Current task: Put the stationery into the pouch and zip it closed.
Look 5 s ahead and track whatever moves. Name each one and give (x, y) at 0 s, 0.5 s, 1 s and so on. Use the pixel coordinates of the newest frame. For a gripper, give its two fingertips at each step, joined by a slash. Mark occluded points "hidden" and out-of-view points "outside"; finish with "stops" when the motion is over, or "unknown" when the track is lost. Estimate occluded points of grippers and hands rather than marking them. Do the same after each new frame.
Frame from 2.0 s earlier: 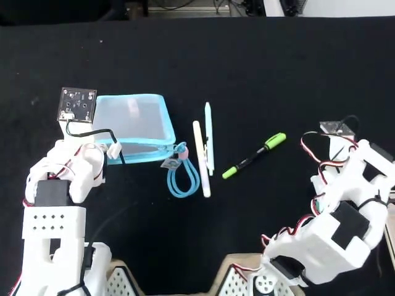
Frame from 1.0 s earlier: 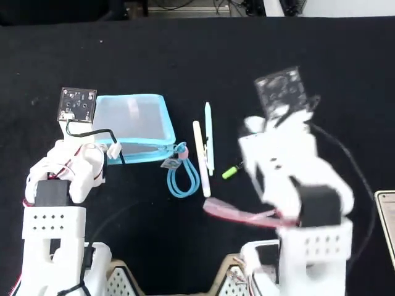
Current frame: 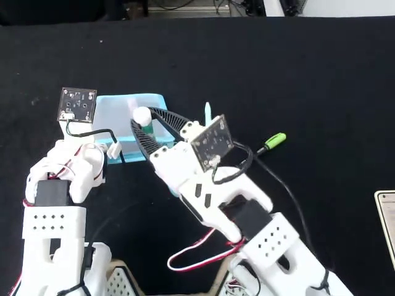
blue mesh zipper pouch: (132, 128) (132, 131) (132, 134) (134, 137) (136, 140) (138, 141) (139, 139) stops
green and white glue stick: (146, 125) (140, 132) (135, 138) (137, 140) (138, 142) (139, 144) hidden hidden hidden hidden hidden
left gripper: (96, 141)/(100, 143) (96, 143)/(100, 146) (96, 145)/(100, 148) (98, 141)/(101, 145) (99, 137)/(102, 143) (101, 134)/(103, 141) stops
right gripper: (132, 120)/(150, 108) (126, 127)/(142, 114) (121, 134)/(136, 119) (121, 138)/(136, 122) (122, 141)/(136, 125) (128, 145)/(143, 127) (152, 147)/(177, 122) (188, 144)/(218, 124) (241, 135)/(270, 137) (266, 131)/(288, 146) (268, 133)/(284, 148)

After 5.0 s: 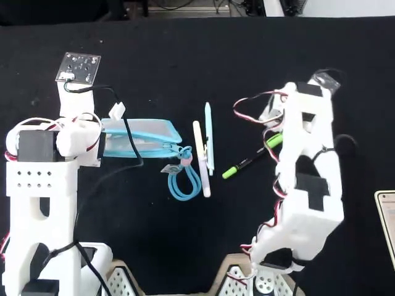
green and black highlighter: (254, 156) (254, 156) (253, 155) (255, 157) (256, 163) (255, 173) (257, 179) (258, 180) (259, 182) (238, 166) (202, 146)
right gripper: (268, 133)/(284, 148) (270, 133)/(280, 145) (268, 131)/(277, 141) (264, 129)/(274, 136) (256, 133)/(266, 135) (242, 145)/(252, 143) (239, 153)/(250, 148) (237, 156)/(248, 149) (235, 156)/(245, 150) (216, 136)/(229, 129) (187, 118)/(203, 108)

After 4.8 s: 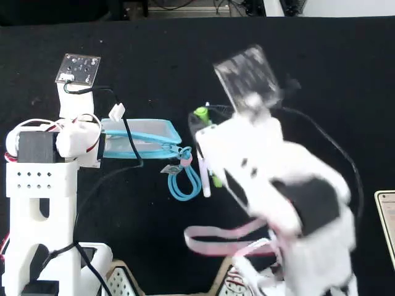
green and black highlighter: (209, 148) (191, 142) (172, 136) (162, 133) (153, 132) (150, 143) (149, 145) (148, 145) (151, 146) (152, 147) (144, 146)
right gripper: (191, 116)/(208, 107) (180, 121)/(195, 110) (169, 126)/(182, 112) (158, 128)/(170, 115) (147, 129)/(159, 117) (147, 146)/(157, 135) (149, 150)/(158, 139) (150, 150)/(160, 139) (155, 154)/(165, 142) (157, 156)/(168, 144) (148, 154)/(158, 143)

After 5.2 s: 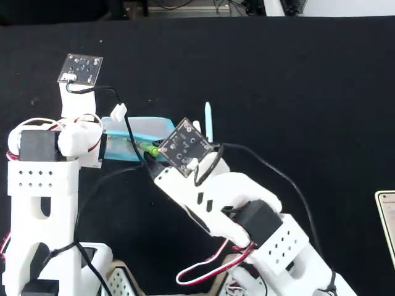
green and black highlighter: (141, 146) (143, 136) hidden hidden hidden hidden hidden hidden hidden hidden hidden
right gripper: (144, 153)/(154, 142) (144, 152)/(163, 131) (207, 119)/(232, 109) (232, 102)/(261, 101) (225, 98)/(253, 100) (218, 104)/(245, 105) (209, 109)/(231, 110) (203, 113)/(221, 113) (203, 115)/(217, 115) stops

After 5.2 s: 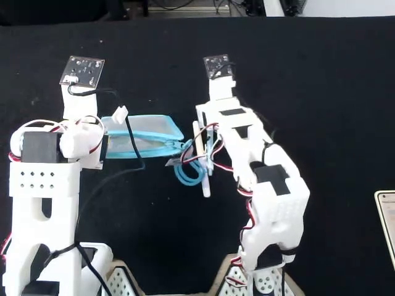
light blue pen: (210, 139) (231, 145) (244, 154) (244, 161) (244, 163) (244, 166) (246, 170) (250, 167) (241, 157) (220, 147) (195, 138)
right gripper: (205, 116)/(214, 115) (226, 120)/(235, 120) (235, 130)/(244, 129) (229, 142)/(238, 138) (227, 146)/(239, 140) (230, 150)/(242, 143) (232, 152)/(243, 147) (234, 144)/(244, 140) (220, 127)/(231, 122) (202, 119)/(215, 112) (187, 119)/(202, 110)

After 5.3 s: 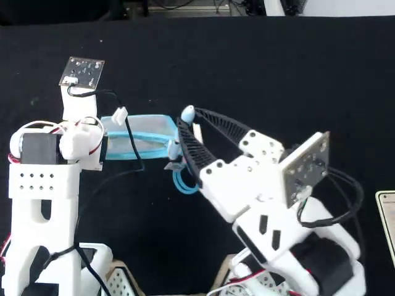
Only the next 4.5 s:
light blue pen: (180, 133) (175, 124) (168, 126) (162, 130) (145, 141) (132, 152) hidden hidden hidden hidden
right gripper: (178, 119)/(194, 109) (176, 114)/(194, 105) (168, 114)/(183, 105) (163, 122)/(177, 113) (147, 144)/(158, 133) (137, 166)/(144, 153) (161, 155)/(172, 143) (193, 135)/(209, 125) (216, 120)/(236, 112) (199, 120)/(225, 118)

